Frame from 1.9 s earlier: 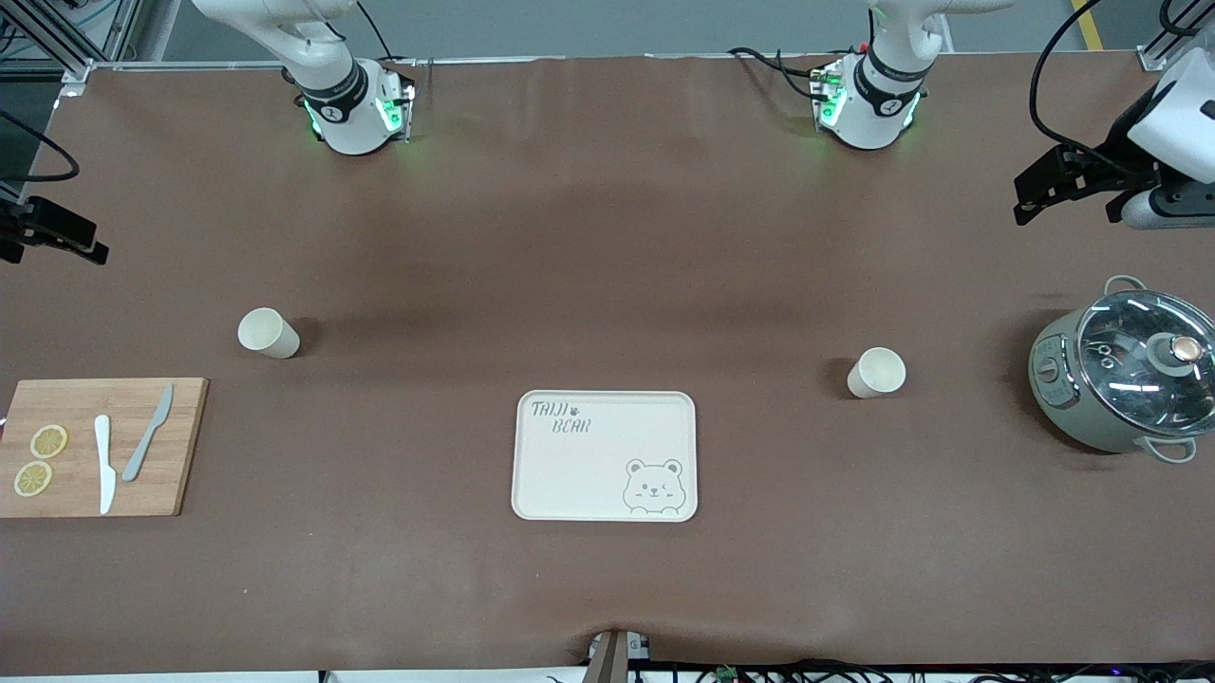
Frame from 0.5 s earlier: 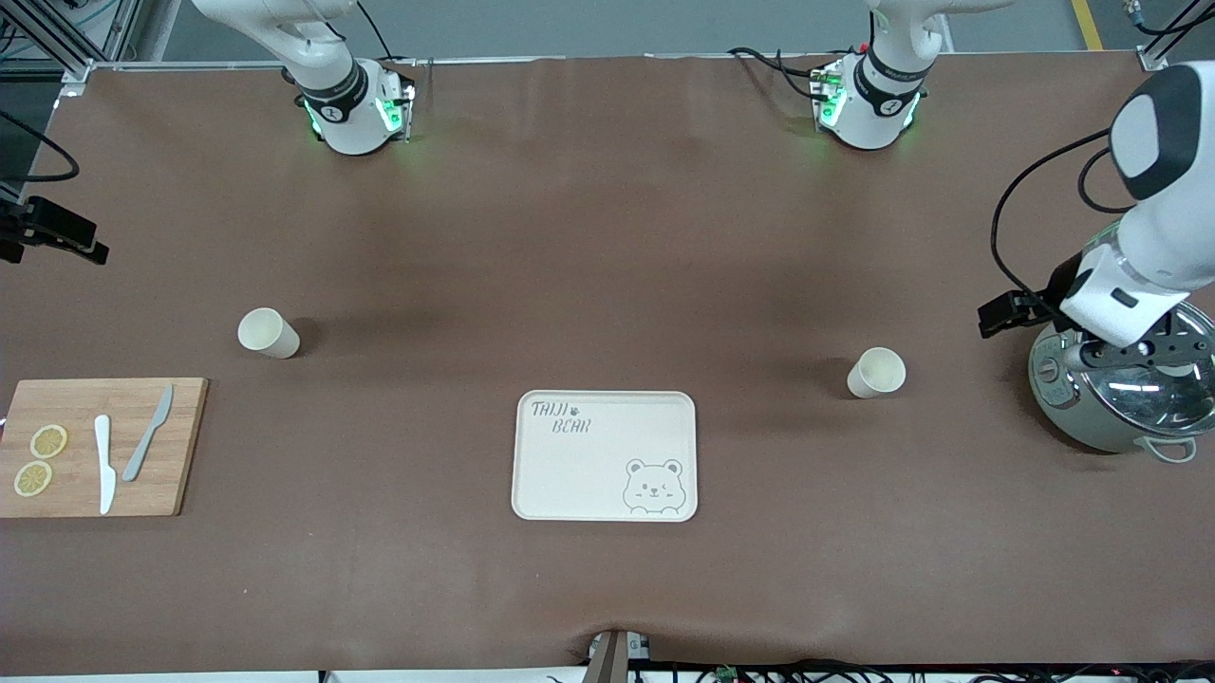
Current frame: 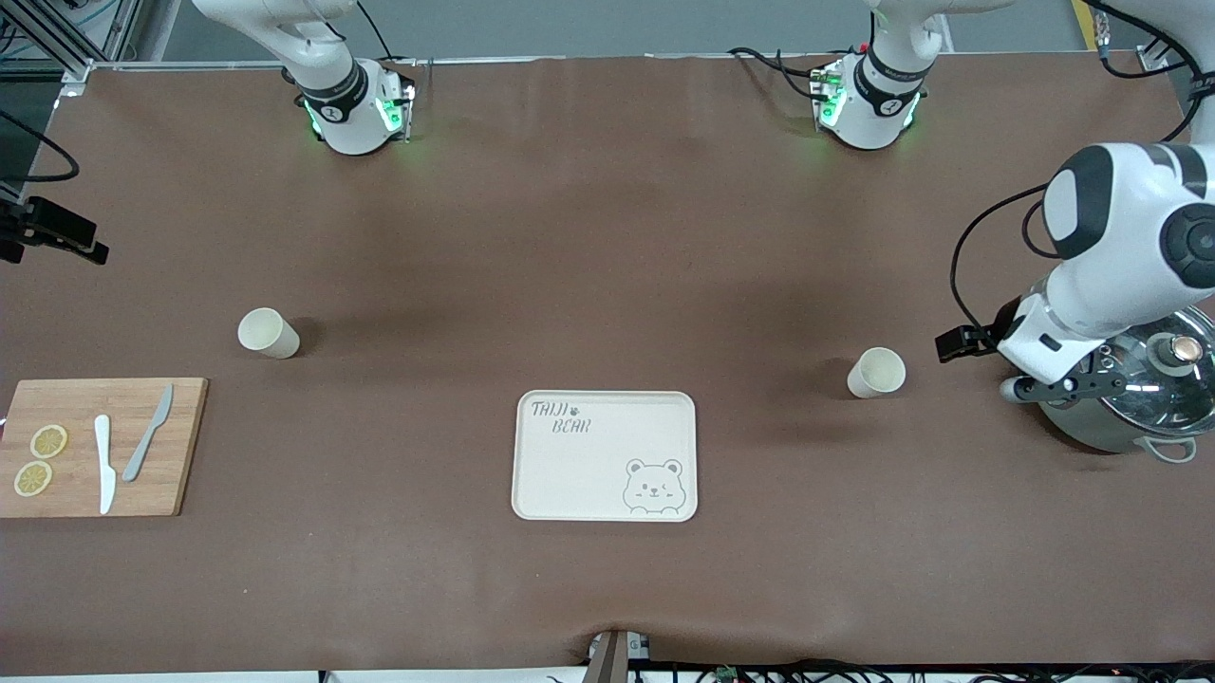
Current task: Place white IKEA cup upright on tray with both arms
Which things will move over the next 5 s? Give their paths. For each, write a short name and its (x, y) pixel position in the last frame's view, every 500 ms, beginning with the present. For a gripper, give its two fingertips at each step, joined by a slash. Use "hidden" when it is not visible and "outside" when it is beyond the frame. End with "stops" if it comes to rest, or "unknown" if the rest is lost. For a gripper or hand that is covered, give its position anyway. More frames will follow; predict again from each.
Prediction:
white cup: (875, 372) (875, 372) (875, 372) (875, 372) (875, 372) (875, 372) (876, 372) (881, 375) (834, 382) (753, 393) (696, 400)
robot's left gripper: (942, 358)/(1003, 354) (914, 367)/(970, 364) (900, 376)/(954, 373) (885, 383)/(937, 381) (875, 379)/(927, 377) (876, 372)/(926, 371) (885, 371)/(907, 370) (900, 375)/(902, 375) (857, 381)/(859, 381) (770, 385)/(771, 385) (710, 393)/(711, 392)
robot's right gripper: (21, 255)/(99, 256) (18, 260)/(97, 262) (52, 286)/(126, 287) (86, 307)/(154, 309) (106, 320)/(169, 325) (87, 344)/(145, 356) (165, 342)/(208, 354) (167, 342)/(210, 348) (190, 321)/(230, 327) (227, 312)/(255, 318) (232, 318)/(254, 323)

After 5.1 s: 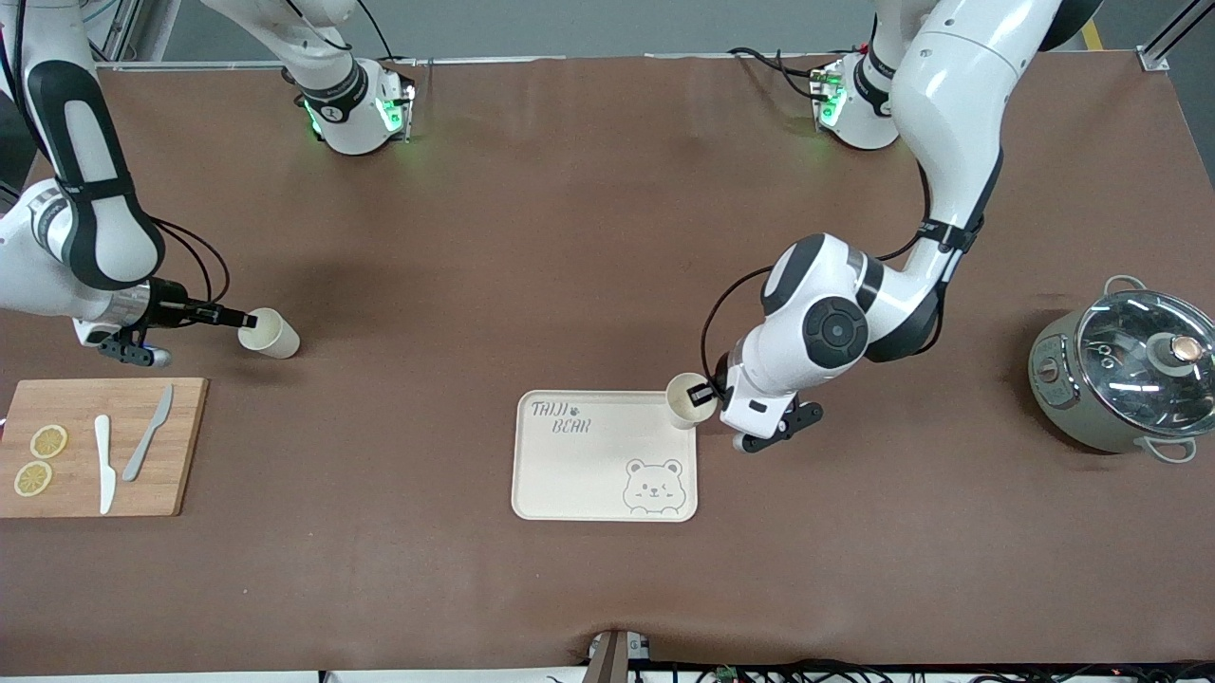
white cup: (689, 400) (676, 415) (680, 431) stops
white cup: (268, 332) (268, 332) (268, 332) (263, 320) (232, 319) (220, 343) (258, 359) (370, 380) (472, 400) (523, 409) (542, 416)
robot's left gripper: (705, 392)/(706, 392) (689, 408)/(690, 407) (692, 424)/(693, 424) (678, 431)/(704, 417) (706, 449)/(752, 422) (853, 448)/(905, 424) (998, 403)/(1062, 387) (1064, 329)/(1142, 316) (1079, 274)/(1163, 260) (1085, 263)/(1170, 249) (1081, 262)/(1166, 248)
robot's right gripper: (234, 317)/(255, 322) (238, 318)/(259, 323) (255, 321)/(260, 322) (251, 314)/(252, 314) (214, 315)/(215, 315) (197, 341)/(198, 341) (235, 356)/(236, 356) (358, 382)/(360, 382) (463, 396)/(463, 397) (532, 403)/(533, 404) (533, 406)/(534, 407)

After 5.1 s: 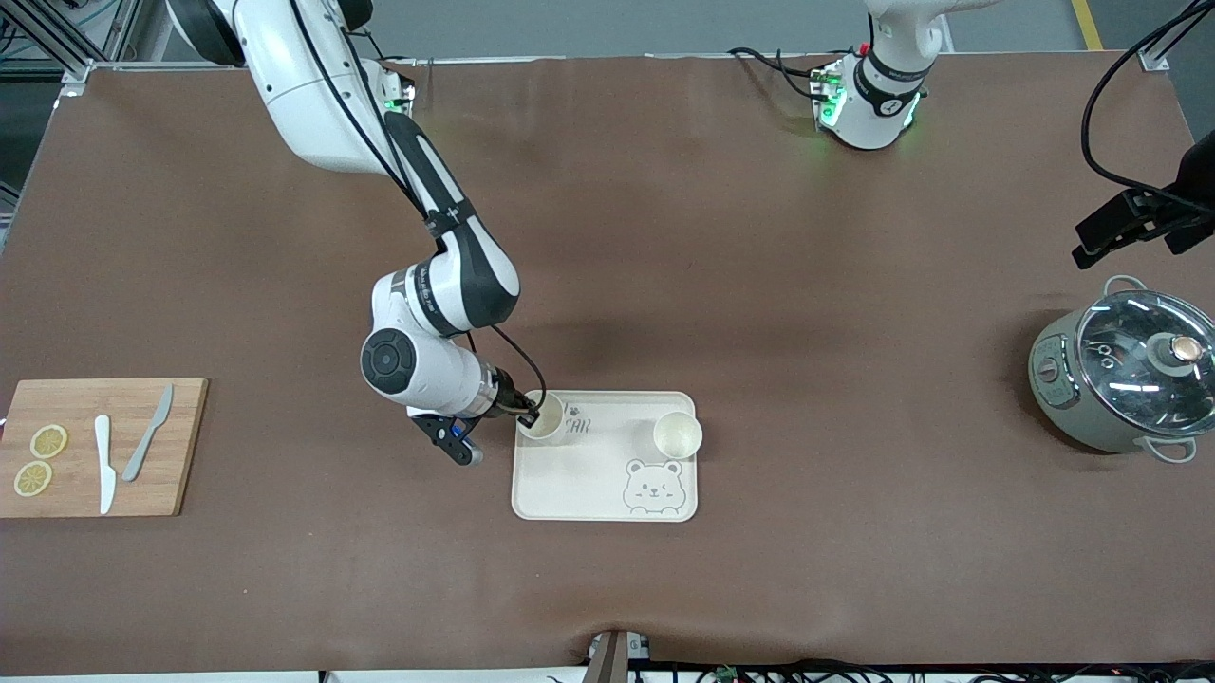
robot's left gripper: (1081, 262)/(1166, 248) (1066, 242)/(1156, 235) (1039, 216)/(1124, 211) (1036, 203)/(1120, 197) (1032, 205)/(1114, 200) (1032, 204)/(1115, 199) (1033, 204)/(1115, 198) (1039, 202)/(1122, 196) (1044, 200)/(1128, 194) (1051, 188)/(1136, 181) (1040, 188)/(1124, 182)
robot's right gripper: (532, 408)/(533, 409) (527, 408)/(537, 417) (509, 401)/(544, 432) (473, 411)/(509, 449) (375, 391)/(411, 434) (248, 319)/(284, 361) (167, 266)/(219, 292) (76, 272)/(142, 274) (65, 257)/(139, 247) (56, 243)/(134, 238) (42, 242)/(121, 238)

